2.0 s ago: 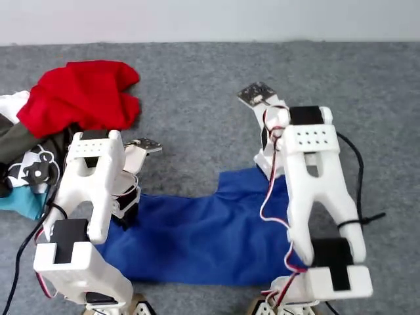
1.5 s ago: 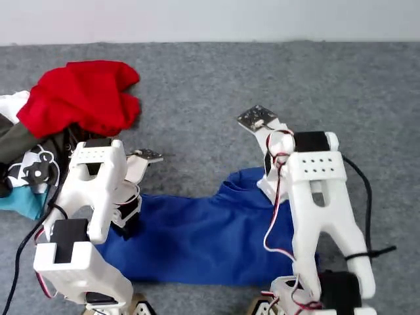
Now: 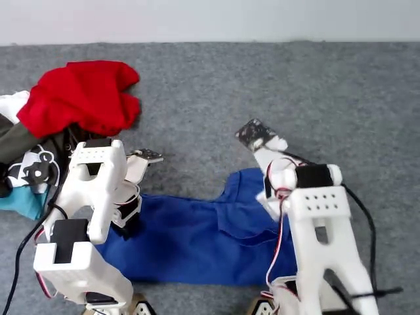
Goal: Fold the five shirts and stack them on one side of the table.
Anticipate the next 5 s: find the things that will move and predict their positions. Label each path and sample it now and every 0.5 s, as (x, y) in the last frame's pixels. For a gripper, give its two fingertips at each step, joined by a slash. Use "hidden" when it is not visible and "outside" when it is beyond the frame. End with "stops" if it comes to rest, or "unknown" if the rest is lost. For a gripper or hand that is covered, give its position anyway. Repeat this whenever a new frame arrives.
left gripper: (125, 240)/(137, 232) (125, 240)/(137, 232) (125, 240)/(137, 232) (125, 240)/(137, 232) (125, 240)/(137, 232) (125, 240)/(137, 232) (125, 240)/(137, 232) (125, 240)/(137, 232) (125, 240)/(137, 232) (124, 246)/(134, 243) (124, 249)/(133, 249)
right gripper: (276, 225)/(292, 219) (263, 194)/(281, 188) (261, 180)/(277, 175) (264, 178)/(276, 175) (268, 177)/(276, 174) (259, 184)/(266, 182) (263, 209)/(269, 206) (270, 236)/(277, 233) (276, 260)/(283, 257) (274, 238)/(287, 232) (262, 225)/(277, 216)

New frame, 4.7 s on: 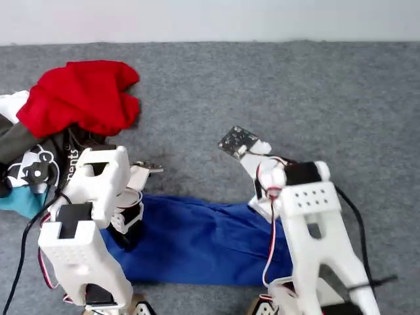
right gripper: (272, 226)/(288, 219) (256, 224)/(270, 215) (255, 222)/(269, 213) (253, 224)/(267, 215) (252, 226)/(265, 217) (242, 237)/(254, 226) (236, 244)/(246, 232) (230, 242)/(240, 231) (232, 229)/(242, 220) (233, 220)/(243, 212) (244, 213)/(255, 205)

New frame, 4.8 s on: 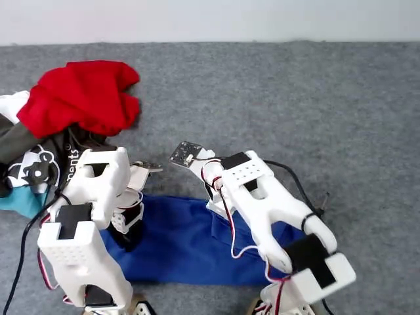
blue shirt: (207, 241) (207, 241) (207, 241) (207, 241) (207, 241) (215, 223) (226, 210) (235, 209) stops
left gripper: (124, 249)/(133, 249) (123, 239)/(132, 239) (123, 243)/(131, 243) (122, 225)/(128, 222) (122, 217)/(127, 214) (122, 217)/(127, 214) (124, 218)/(130, 215) (140, 220)/(146, 218) (144, 218)/(150, 217) (133, 212)/(146, 213) (136, 210)/(150, 210)
right gripper: (230, 222)/(240, 214) (265, 199)/(278, 192) (276, 223)/(289, 218) (277, 235)/(288, 230) (279, 237)/(285, 234) (289, 213)/(294, 212) (298, 195)/(304, 194) (306, 183)/(316, 183) (305, 181)/(320, 182) stops

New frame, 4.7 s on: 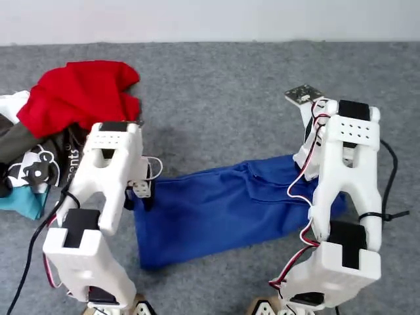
blue shirt: (235, 209) (235, 209) (235, 209) (236, 208) (202, 204) (201, 201) (209, 200) (218, 198) (227, 196) (230, 194) (231, 193)
left gripper: (130, 210)/(148, 211) (140, 210)/(151, 210) (146, 209)/(152, 209) (147, 207)/(153, 208) (103, 194)/(110, 194) (125, 186)/(131, 185) (165, 179)/(172, 179) (206, 173)/(212, 173) (235, 167)/(239, 169) (254, 174)/(259, 176) (261, 179)/(266, 181)
right gripper: (304, 184)/(320, 184) (304, 184)/(320, 184) (304, 184)/(320, 184) (304, 184)/(320, 184) (304, 184)/(320, 184) (310, 187)/(325, 188) (317, 191)/(332, 193) (324, 195)/(339, 198) (325, 205)/(341, 209) (324, 218)/(339, 222) (322, 224)/(338, 228)

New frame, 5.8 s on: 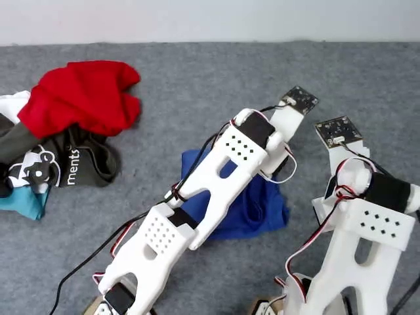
left gripper: (263, 180)/(269, 182) (254, 175)/(272, 184) (207, 165)/(225, 173) (187, 173)/(209, 183) (176, 172)/(197, 178) (162, 166)/(184, 171) (163, 168)/(185, 173) (161, 167)/(184, 173) (149, 164)/(173, 168) (125, 167)/(148, 168) (125, 167)/(148, 169)
right gripper: (322, 226)/(337, 230) (321, 229)/(336, 232) (301, 227)/(317, 226) (246, 227)/(260, 219) (236, 218)/(249, 209) (246, 225)/(260, 217) (261, 236)/(275, 230) (274, 239)/(288, 233) (276, 229)/(290, 223) (266, 221)/(280, 215) (267, 215)/(281, 209)

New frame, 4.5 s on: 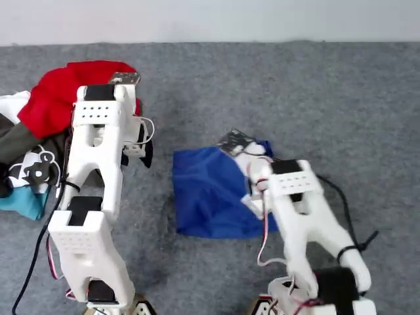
blue shirt: (227, 191) (231, 193) (234, 195) (236, 196) (236, 196) (235, 195) (236, 189) (263, 167) (310, 160) (358, 166) (373, 182)
left gripper: (125, 167)/(148, 168) (125, 167)/(148, 169) (125, 167)/(148, 170) (125, 168)/(148, 170) (125, 168)/(148, 171) (125, 172)/(148, 174) (125, 175)/(148, 177) (125, 175)/(148, 177) (130, 176)/(153, 178) (137, 177)/(160, 182) (137, 177)/(160, 182)
right gripper: (266, 221)/(280, 215) (267, 215)/(281, 209) (268, 209)/(282, 203) (265, 204)/(279, 198) (258, 200)/(273, 195) (257, 195)/(267, 192) (260, 184)/(266, 182) (287, 164)/(293, 163) (330, 159)/(336, 161) (375, 167)/(379, 172) (393, 190)/(397, 196)

